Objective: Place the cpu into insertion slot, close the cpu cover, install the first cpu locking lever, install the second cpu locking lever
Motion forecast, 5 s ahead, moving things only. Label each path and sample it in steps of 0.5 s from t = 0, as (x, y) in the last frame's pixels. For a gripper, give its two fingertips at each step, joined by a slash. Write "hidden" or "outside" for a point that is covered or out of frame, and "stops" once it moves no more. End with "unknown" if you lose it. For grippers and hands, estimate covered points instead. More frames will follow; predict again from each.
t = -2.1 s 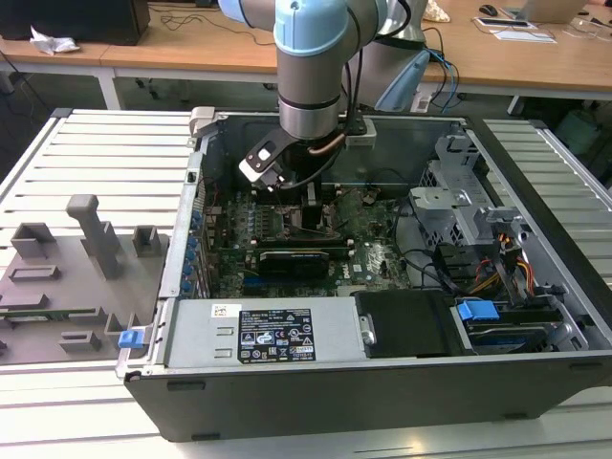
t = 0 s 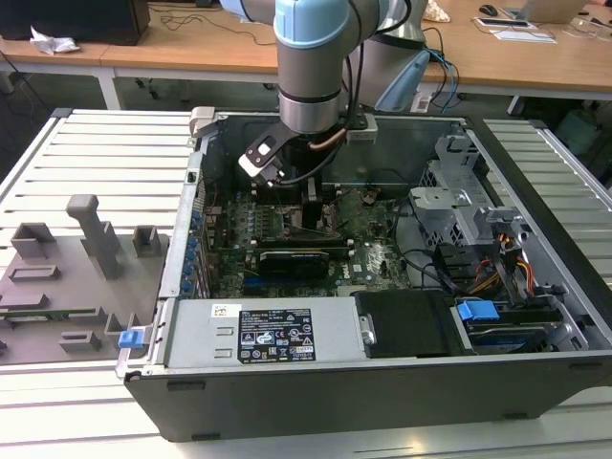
gripper: (309, 229)/(307, 208) (309, 220)/(309, 216) (309, 215)/(309, 215) (310, 211)/(310, 211) (310, 209)/(310, 209) (310, 207)/(310, 207) (310, 205)/(310, 204) (311, 199)/(311, 199) (311, 195)/(311, 194) (312, 187)/(312, 187) (315, 184)/(315, 184)

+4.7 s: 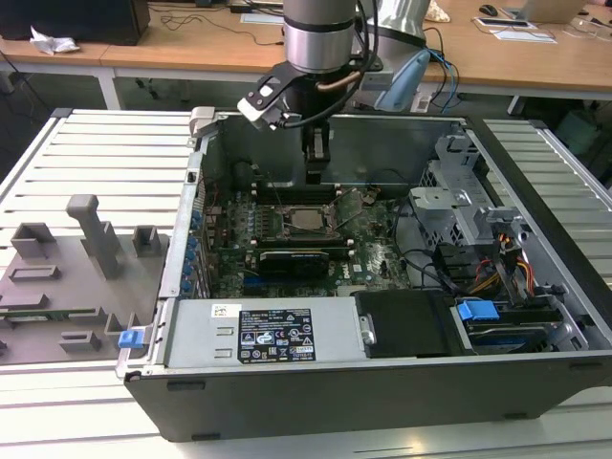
gripper: (313, 184)/(312, 184) (319, 184)/(319, 184) (325, 186)/(325, 186) (327, 187)/(327, 187) (327, 188)/(327, 188) (328, 188)/(328, 188) (331, 189)/(331, 189) (335, 191)/(335, 191) (338, 192)/(338, 191) (343, 194)/(343, 193) (352, 194)/(352, 194)

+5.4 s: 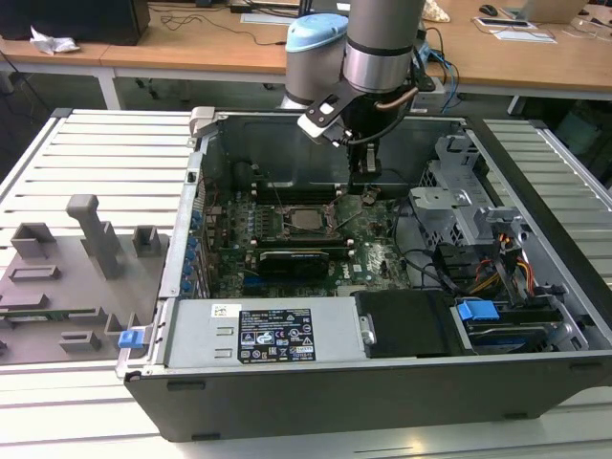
gripper: (356, 194)/(356, 194) (361, 194)/(361, 194) (366, 194)/(366, 194) (372, 194)/(372, 194) (373, 198)/(373, 198) (371, 201)/(370, 200) (367, 201)/(367, 200) (363, 201)/(363, 201) (361, 201)/(361, 201) (359, 201)/(359, 201) (356, 201)/(356, 201)

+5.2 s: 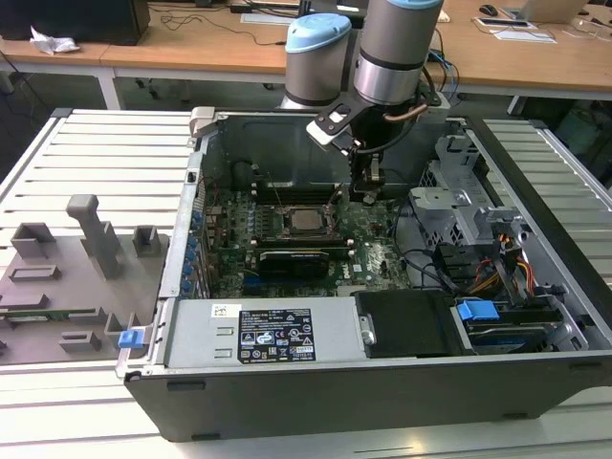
metal CPU cover frame: (336, 206) (333, 206) (330, 206) (327, 206) (309, 218) stops
gripper: (355, 201)/(355, 201) (350, 201)/(350, 201) (345, 201)/(345, 201) (340, 201)/(340, 201) (336, 201)/(336, 201) (331, 201)/(331, 201) (327, 203)/(327, 203) (321, 204)/(321, 203) (316, 204)/(316, 204) (312, 204)/(312, 204) (310, 205)/(310, 204)

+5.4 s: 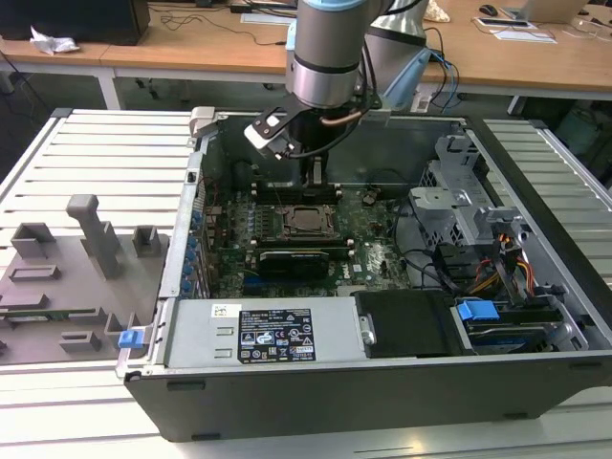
gripper: (307, 204)/(307, 204) (308, 196)/(308, 196) (309, 188)/(309, 187) stops

